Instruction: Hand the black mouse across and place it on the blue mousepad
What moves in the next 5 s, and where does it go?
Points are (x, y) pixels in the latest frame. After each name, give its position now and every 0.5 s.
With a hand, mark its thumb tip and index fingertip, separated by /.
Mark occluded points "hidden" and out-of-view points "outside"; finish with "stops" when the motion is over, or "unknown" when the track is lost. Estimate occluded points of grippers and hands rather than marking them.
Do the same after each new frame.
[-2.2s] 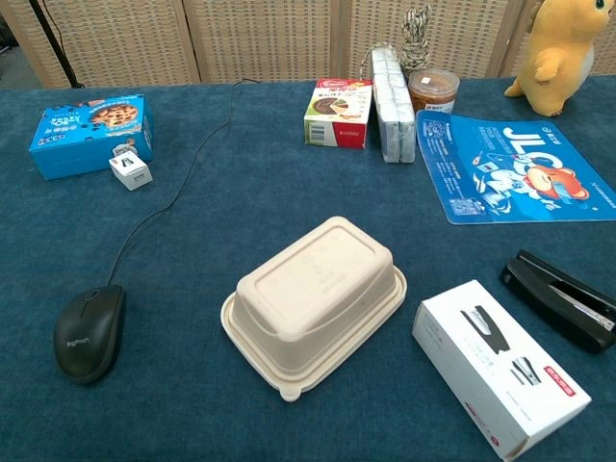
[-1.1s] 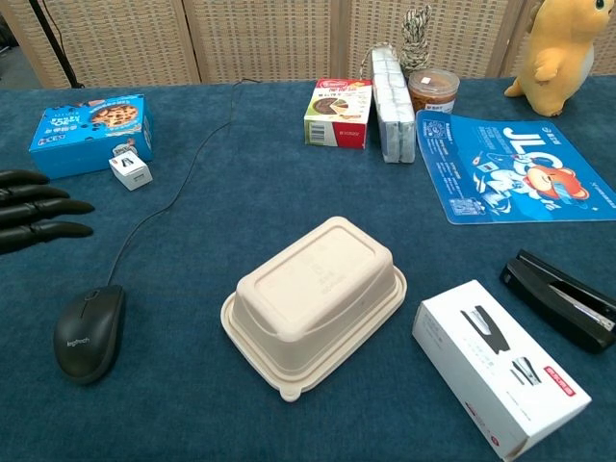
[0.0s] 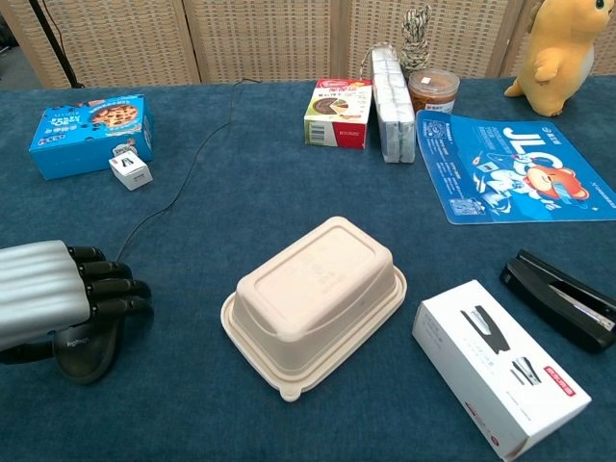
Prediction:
black wired mouse: (90, 334) (107, 289) (184, 178) (310, 146) (368, 178) (378, 196) stops
left robot hand: (55, 348)/(151, 310) (78, 310)/(148, 276) (160, 203)/(213, 167) (289, 166)/(336, 131) (343, 193)/(390, 162) (354, 201)/(434, 150) (279, 162)/(363, 78) outside outside outside outside
right robot hand: outside outside outside outside outside outside outside outside outside (443, 179)/(425, 79) (388, 198)/(372, 106)

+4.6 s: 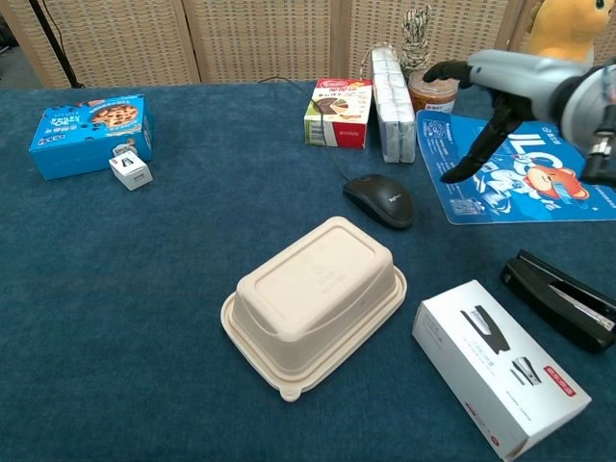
black wired mouse: (379, 200) (379, 200) (379, 200) (379, 200) (379, 200) (384, 195) (421, 125) (514, 84) (529, 139) (515, 162) (506, 168)
right robot hand: (443, 179)/(425, 79) (374, 203)/(359, 113) (358, 218)/(346, 135) (352, 225)/(344, 151) (358, 224)/(352, 163) (364, 211)/(362, 168) (398, 134)/(401, 96) (486, 90)/(498, 55) (502, 141)/(515, 114) (487, 165)/(502, 137) (484, 173)/(502, 128)

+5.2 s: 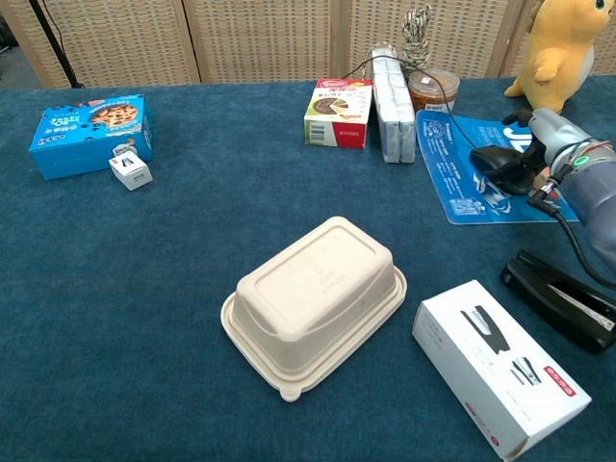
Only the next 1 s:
right robot hand: (484, 175)/(503, 122) (473, 174)/(501, 104) (549, 118)/(566, 7)

